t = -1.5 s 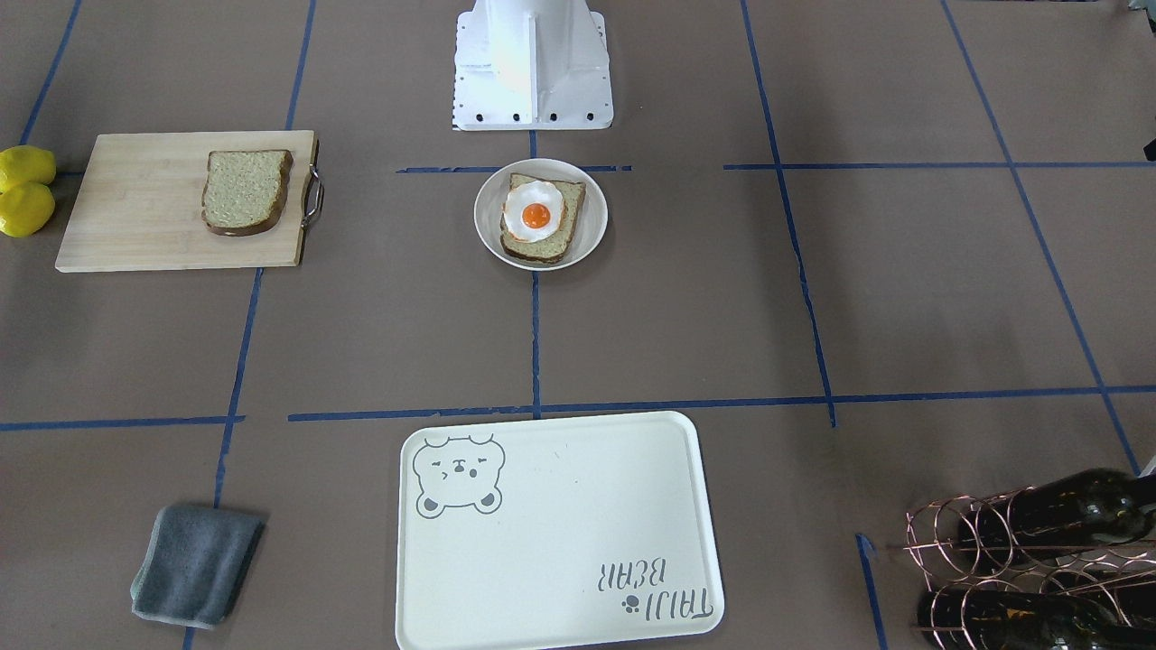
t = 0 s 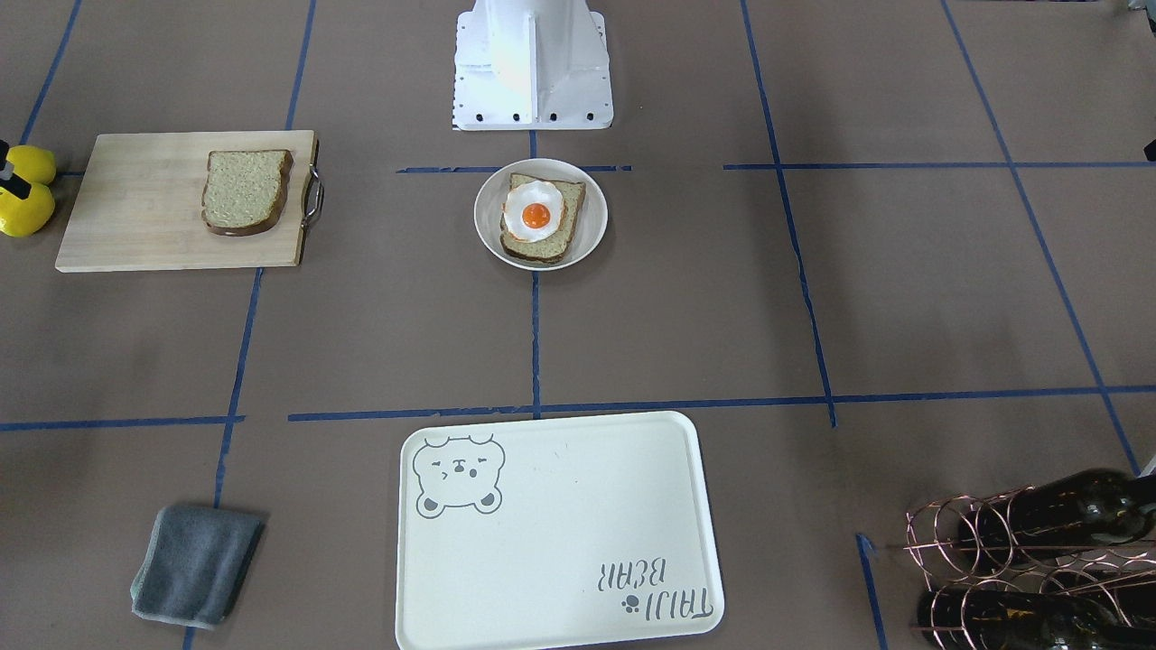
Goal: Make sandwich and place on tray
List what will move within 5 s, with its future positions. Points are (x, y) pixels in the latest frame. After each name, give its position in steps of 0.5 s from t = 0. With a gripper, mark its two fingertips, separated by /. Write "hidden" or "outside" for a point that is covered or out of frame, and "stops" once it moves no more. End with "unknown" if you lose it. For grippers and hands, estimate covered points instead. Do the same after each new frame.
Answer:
robot's right gripper: (20, 186)/outside (134, 185)/(78, 205) (199, 181)/(147, 194) (221, 172)/(175, 182) (221, 168)/(190, 176) (227, 167)/(199, 174) (229, 163)/(206, 169) (228, 162)/(208, 167) (225, 161)/(207, 166) (217, 162)/(214, 163) (222, 160)/(218, 161)

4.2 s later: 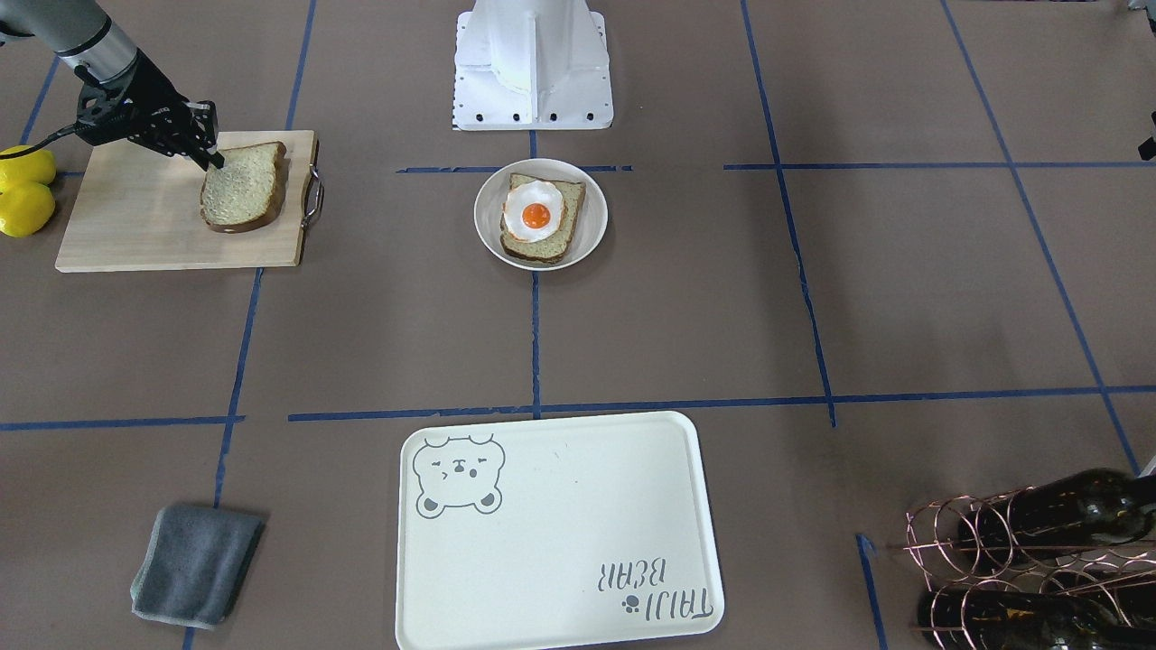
plain bread slice: (244, 186) (249, 187) (254, 187) (285, 187) (354, 191) (432, 201) (481, 202) (529, 204) (541, 203) stops
robot's right gripper: (222, 161)/(209, 164) (217, 162)/(214, 163) (226, 157)/(223, 158) (250, 154)/(247, 155) (316, 159)/(314, 161) (417, 175)/(414, 176) (495, 172)/(493, 173) (513, 170)/(510, 170) (514, 167)/(511, 168) (523, 164)/(502, 169) (514, 172)/(459, 180)

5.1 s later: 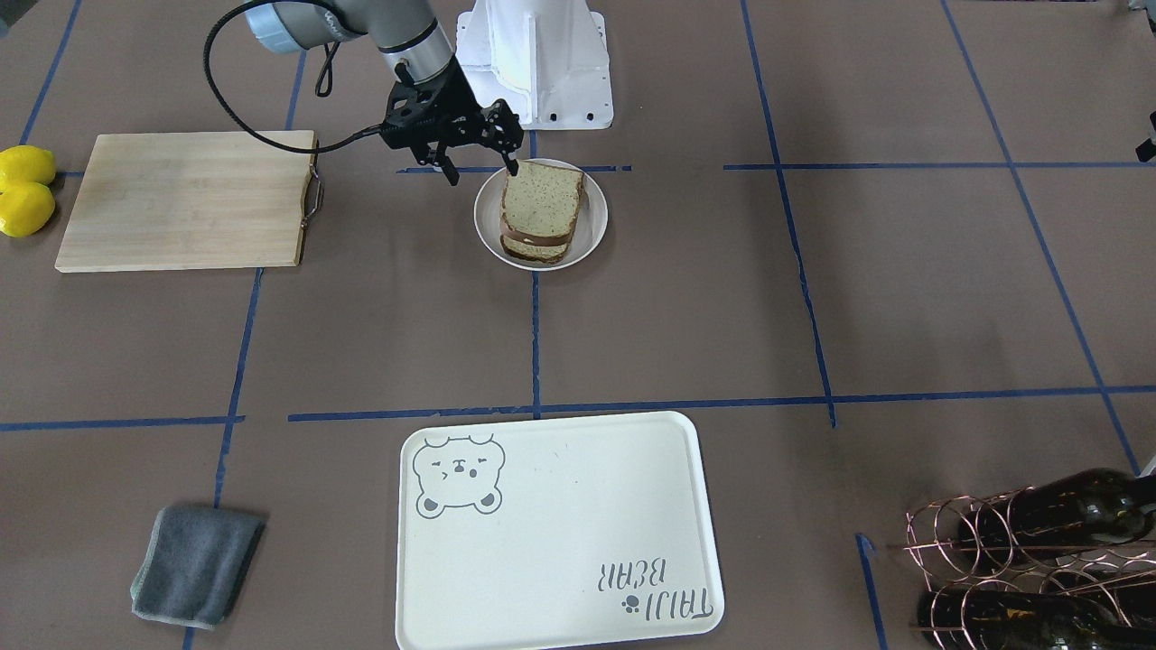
robot's left gripper: outside/(1142, 159) outside/(1147, 165) outside outside (1122, 257)/(1052, 219) (915, 256)/(858, 223) (744, 236)/(690, 211) (665, 237)/(621, 222) (616, 224)/(581, 215) (604, 228)/(579, 223) (598, 229)/(586, 227)
robot's right gripper: (496, 186)/(439, 193) (395, 239)/(327, 250) (192, 268)/(112, 292) outside outside outside stops

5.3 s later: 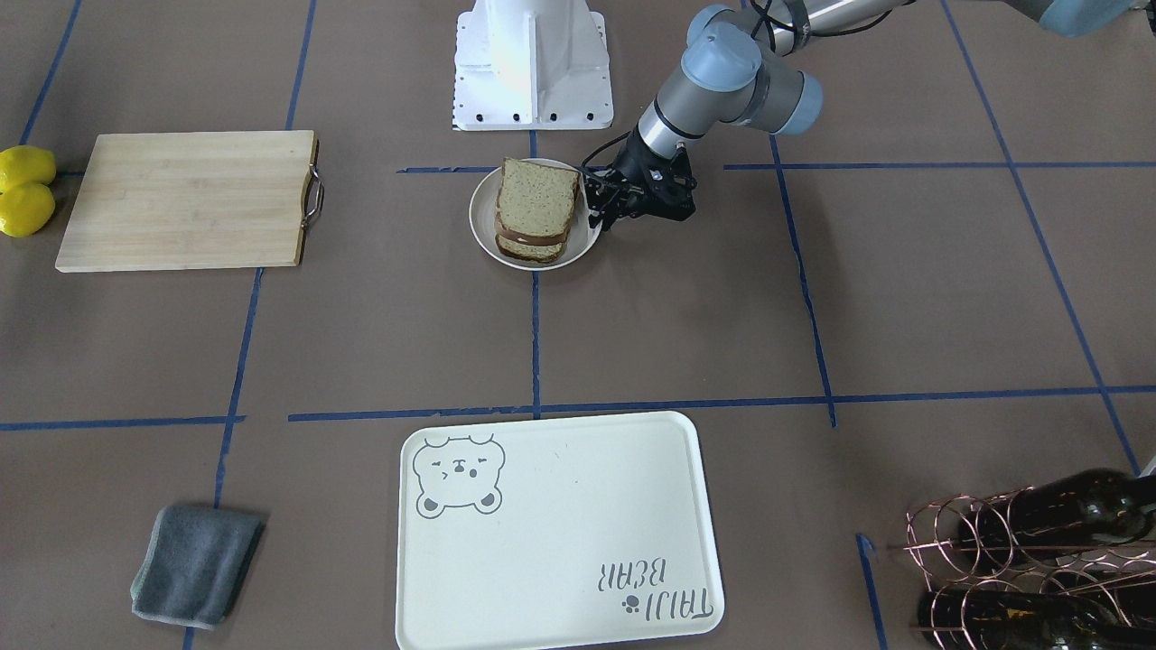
plain bread slice: (536, 202) (532, 212) (528, 221) (533, 227) (533, 266) (525, 357) (518, 448) (528, 484) (541, 513) stops
round white plate: (535, 215) (534, 219) (533, 223) (539, 230) (540, 269) (535, 358) (530, 447) (541, 481) (554, 509) stops
brown-crusted bread slice: (535, 218) (534, 223) (533, 228) (539, 237) (541, 276) (537, 366) (533, 455) (543, 489) (554, 515) stops
robot's left gripper: (599, 230)/(588, 228) (599, 232)/(589, 230) (594, 228)/(591, 228) (592, 224)/(589, 223) (617, 257)/(615, 257) (613, 343)/(611, 342) (608, 442)/(606, 442) (620, 493)/(617, 493) (630, 507)/(628, 507) (635, 509)/(622, 509) (674, 503)/(603, 499)

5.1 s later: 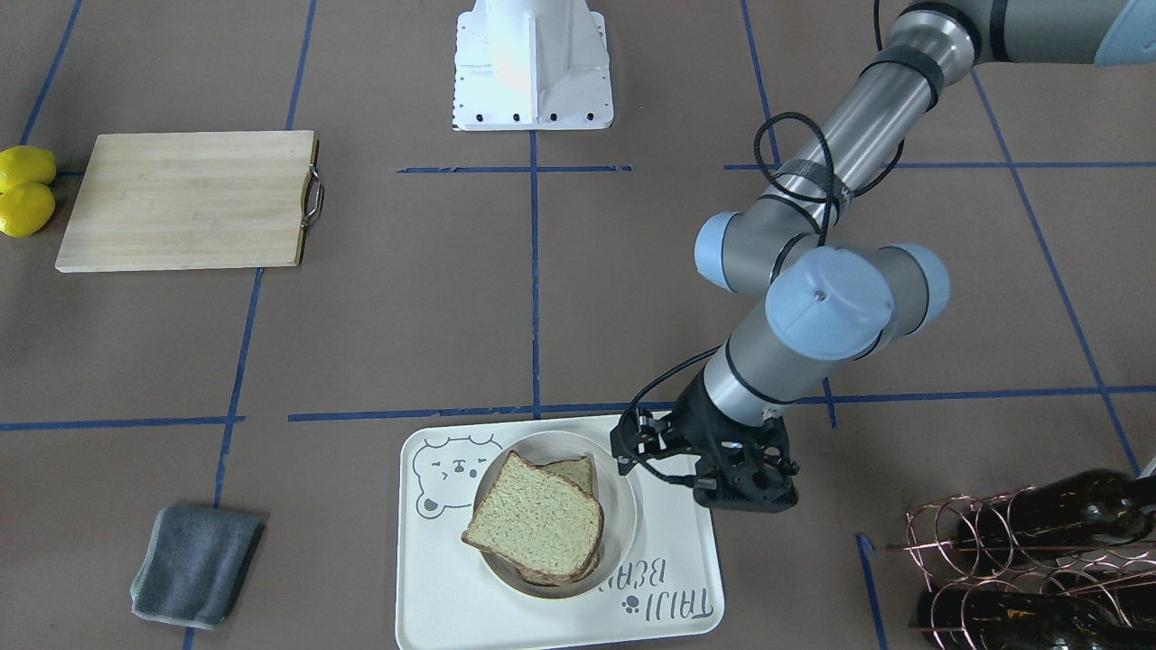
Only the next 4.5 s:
robot's left gripper: (692, 480)/(620, 474) (785, 378)/(717, 359) (940, 306)/(868, 282) (1137, 266)/(1058, 243) outside/(1148, 200) outside outside stops

